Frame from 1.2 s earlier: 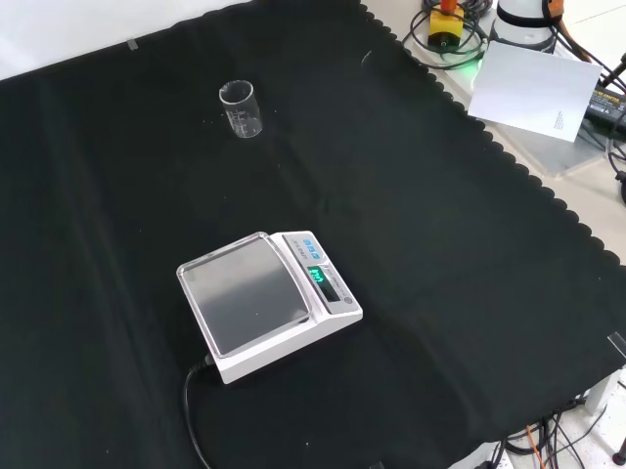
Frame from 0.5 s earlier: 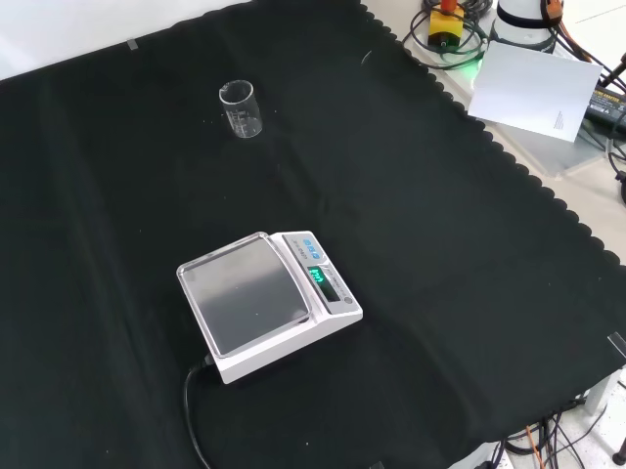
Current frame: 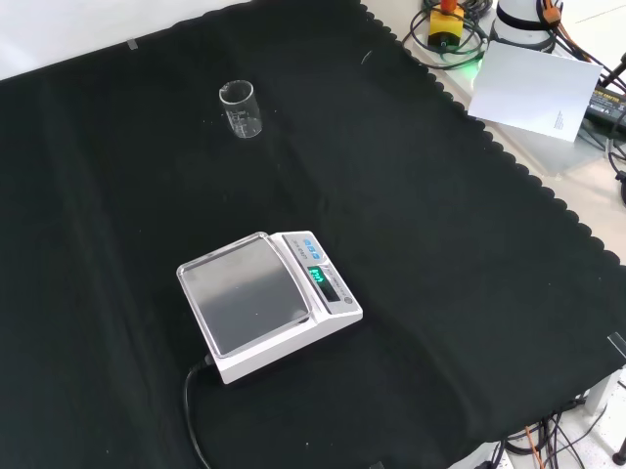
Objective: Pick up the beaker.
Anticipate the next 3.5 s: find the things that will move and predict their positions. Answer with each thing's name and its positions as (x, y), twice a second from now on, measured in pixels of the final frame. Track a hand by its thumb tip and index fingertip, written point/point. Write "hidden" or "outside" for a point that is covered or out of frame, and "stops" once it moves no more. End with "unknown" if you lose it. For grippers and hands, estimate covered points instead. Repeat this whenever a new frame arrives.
white five-fingered robot hand: outside (288, 33)/(211, 0) (290, 68)/(217, 41) (278, 90)/(207, 67) (266, 102)/(197, 82) (259, 111)/(193, 96) (254, 116)/(199, 107) (256, 125)/(217, 114)

